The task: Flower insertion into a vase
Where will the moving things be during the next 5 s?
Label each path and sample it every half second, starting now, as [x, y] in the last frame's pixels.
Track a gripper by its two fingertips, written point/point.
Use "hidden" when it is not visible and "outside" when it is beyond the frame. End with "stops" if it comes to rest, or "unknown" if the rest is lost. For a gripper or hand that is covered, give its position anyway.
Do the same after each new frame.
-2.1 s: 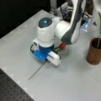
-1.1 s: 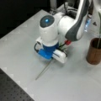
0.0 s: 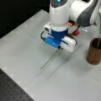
red flower with green stem: [60, 49] [63, 46] [66, 42] [73, 37] [83, 32] [92, 28] [97, 26] [99, 28] [99, 30] [99, 33] [99, 35]
leafy green flower stem: [99, 32] [99, 32] [99, 32] [99, 35] [99, 41] [99, 45] [99, 45] [99, 46] stops
gripper: [60, 48]/[60, 49] [63, 45]/[63, 45] [65, 42]/[65, 42] [71, 35]/[72, 36] [83, 30]/[84, 30] [93, 28]/[93, 28] [98, 24]/[99, 24] outside outside outside outside

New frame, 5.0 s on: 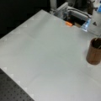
red flower with green stem: [99, 35] [99, 37] [99, 38] [99, 40] [99, 41] [99, 41] [99, 42] [99, 41] [99, 43] stops

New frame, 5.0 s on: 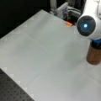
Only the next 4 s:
red flower with green stem: [99, 44] [99, 44] [99, 40] [99, 40] [99, 41] [98, 42] [99, 41] [99, 41] [99, 40]
gripper: outside outside [98, 31]/outside [93, 29]/outside [89, 28]/outside [82, 31]/[94, 38] [75, 30]/[87, 37] [71, 28]/[83, 36] [68, 29]/[80, 36]

